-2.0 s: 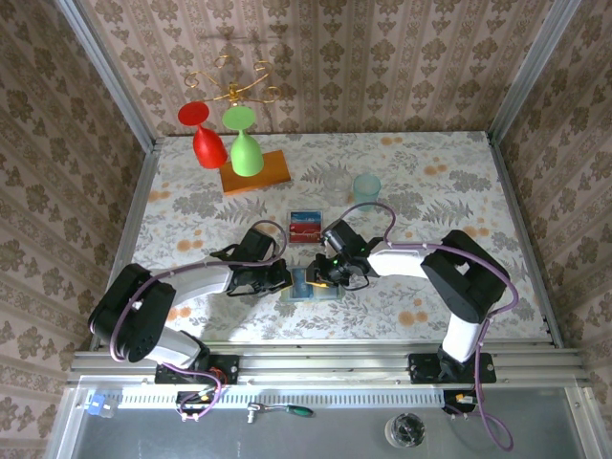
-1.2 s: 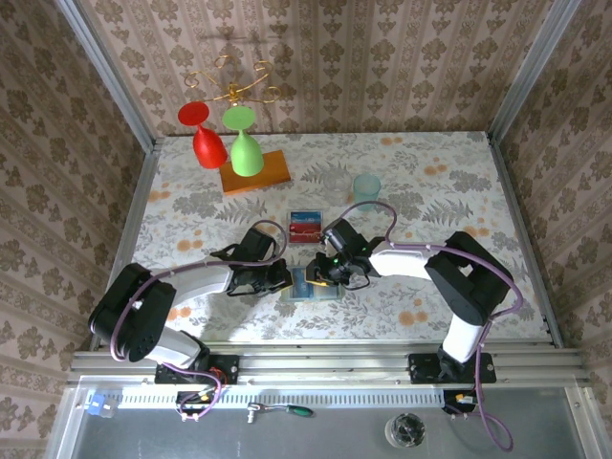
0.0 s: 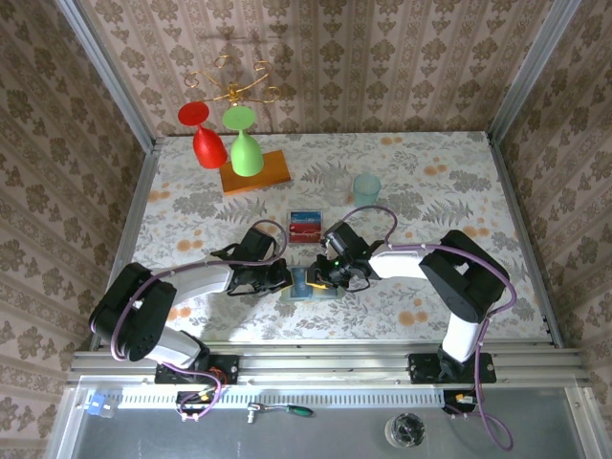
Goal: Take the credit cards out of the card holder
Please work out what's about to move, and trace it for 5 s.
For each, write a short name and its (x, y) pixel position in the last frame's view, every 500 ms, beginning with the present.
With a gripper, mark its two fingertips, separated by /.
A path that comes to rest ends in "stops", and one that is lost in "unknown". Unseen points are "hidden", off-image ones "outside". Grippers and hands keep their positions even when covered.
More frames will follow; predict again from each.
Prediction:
blue credit card: (301, 283) (301, 283) (301, 282) (302, 282) (308, 281) (313, 281) (316, 281) (315, 281) (314, 280) (318, 270) (322, 259)
robot's left gripper: (290, 283)/(291, 283) (290, 283)/(291, 283) (289, 283)/(290, 283) (289, 283)/(290, 283) (289, 283)/(289, 283) (288, 284)/(289, 284) (288, 284)/(289, 284) (288, 284)/(289, 284) (284, 280)/(284, 279) (281, 279)/(282, 279) (279, 277)/(279, 277)
robot's right gripper: (307, 281)/(312, 283) (310, 281)/(313, 282) (308, 279)/(311, 281) (307, 280)/(310, 281) (314, 278)/(315, 278) (324, 280)/(325, 280) (321, 277)/(322, 277) (319, 279)/(322, 280) (317, 277)/(319, 277) (317, 266)/(318, 266) (326, 257)/(326, 257)

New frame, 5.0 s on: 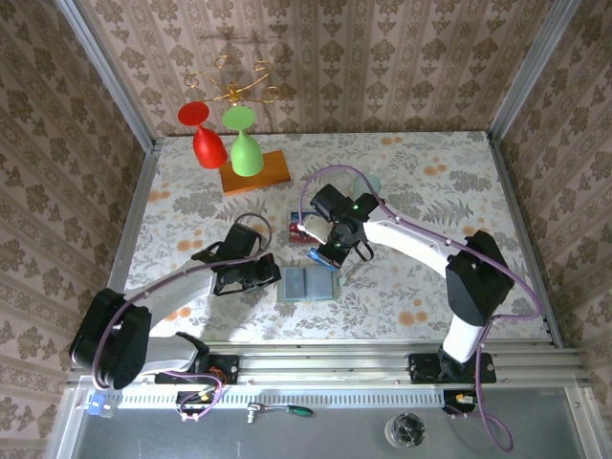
blue credit card: (322, 259) (311, 228) (306, 214) (306, 213) (305, 219) (305, 219) hidden (305, 219) stops
robot's left gripper: (279, 277)/(279, 276) (273, 274)/(273, 274) (268, 273)/(269, 273) (264, 273)/(265, 272) (264, 274)/(265, 274) (269, 272)/(269, 272) (269, 272)/(270, 271) (267, 273)/(268, 273) (273, 274)/(273, 273) (283, 277)/(284, 277) (279, 281)/(280, 281)
robot's right gripper: (326, 257)/(327, 257) (319, 228)/(319, 227) (311, 209)/(312, 208) (307, 206)/(308, 206) (310, 208)/(310, 203) (310, 220)/(314, 215) (303, 257)/(308, 254) (300, 268)/(306, 265) (296, 274)/(301, 273) (290, 277)/(297, 277) (287, 279)/(297, 279)

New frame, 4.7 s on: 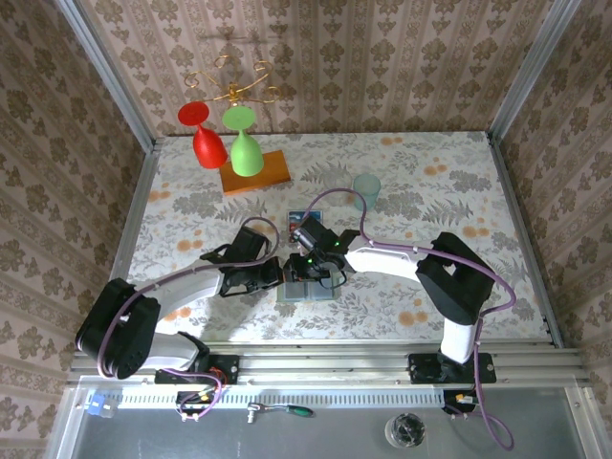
robot's left gripper: (282, 279)/(283, 279) (278, 284)/(279, 284) (278, 286)/(278, 286) (276, 287)/(277, 287) (277, 280)/(278, 280) (284, 280)/(287, 278) (288, 282)/(292, 279) (291, 280)/(293, 279) (295, 274)/(300, 271) (311, 275)/(317, 272) (321, 277)/(329, 274)
robot's right gripper: (288, 277)/(296, 277) (288, 282)/(297, 282) (289, 284)/(299, 284) (296, 284)/(306, 284) (298, 283)/(307, 284) (299, 282)/(306, 284) (299, 282)/(306, 284) (299, 282)/(306, 284) (304, 274)/(312, 276) (323, 271)/(330, 273) (331, 272)/(339, 274)

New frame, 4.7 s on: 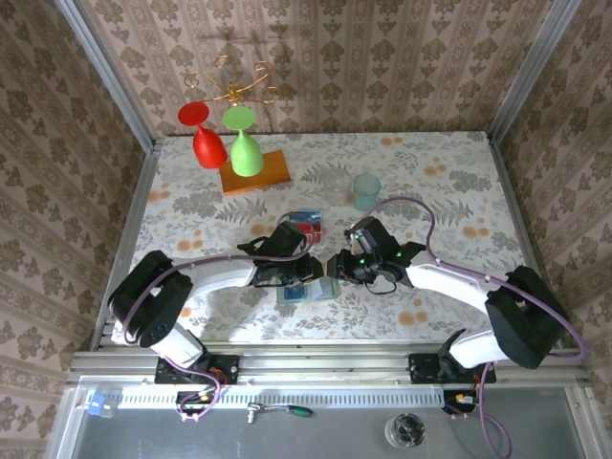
robot's left gripper: (315, 277)/(322, 274) (324, 275)/(331, 271) (321, 272)/(329, 269) (300, 271)/(307, 267) (284, 279)/(291, 275) (281, 283)/(282, 282) stops
robot's right gripper: (327, 272)/(335, 274) (333, 274)/(342, 277) (332, 274)/(340, 277) (316, 278)/(324, 280) (303, 279)/(311, 281) (299, 278)/(308, 279) (298, 277)/(306, 279) (297, 276)/(305, 278) (297, 276)/(305, 278) (297, 278)/(305, 280) (298, 281)/(305, 283)

